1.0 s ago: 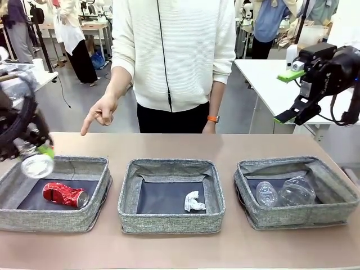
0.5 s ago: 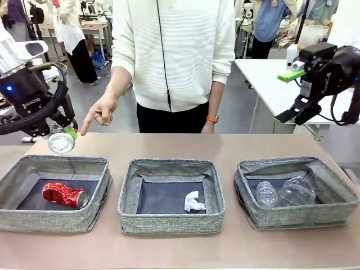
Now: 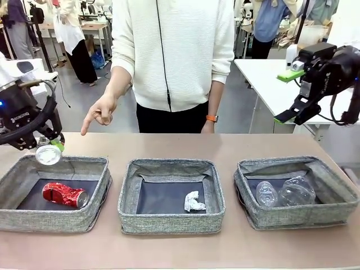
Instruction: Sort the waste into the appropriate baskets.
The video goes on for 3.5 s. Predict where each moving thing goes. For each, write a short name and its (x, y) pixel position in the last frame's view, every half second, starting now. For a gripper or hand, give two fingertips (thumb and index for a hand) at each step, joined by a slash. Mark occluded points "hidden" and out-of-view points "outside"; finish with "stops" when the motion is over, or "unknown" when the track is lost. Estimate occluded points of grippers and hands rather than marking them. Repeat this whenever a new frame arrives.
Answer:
crushed silver and black can: (47, 150) (51, 174) (64, 200) (62, 206) stops
hand on the left: (106, 123)/(83, 134) (106, 123)/(84, 134) (105, 122)/(83, 132) (115, 123)/(99, 133) (129, 138)/(123, 146) (128, 138)/(122, 146) (133, 139)/(128, 147) (140, 140)/(136, 148)
hand on the right: (202, 139)/(206, 148) (202, 139)/(207, 148) (203, 139)/(207, 148) (200, 139)/(204, 148) (190, 137)/(195, 146) (193, 138)/(197, 147) (198, 140)/(203, 149) (205, 142)/(209, 151)
robot's left gripper: (60, 151)/(47, 156) (58, 155)/(34, 167) (60, 151)/(33, 164) (64, 144)/(35, 161) (40, 87)/(40, 122) (22, 60)/(38, 104) (18, 58)/(35, 103) (18, 58)/(35, 103)

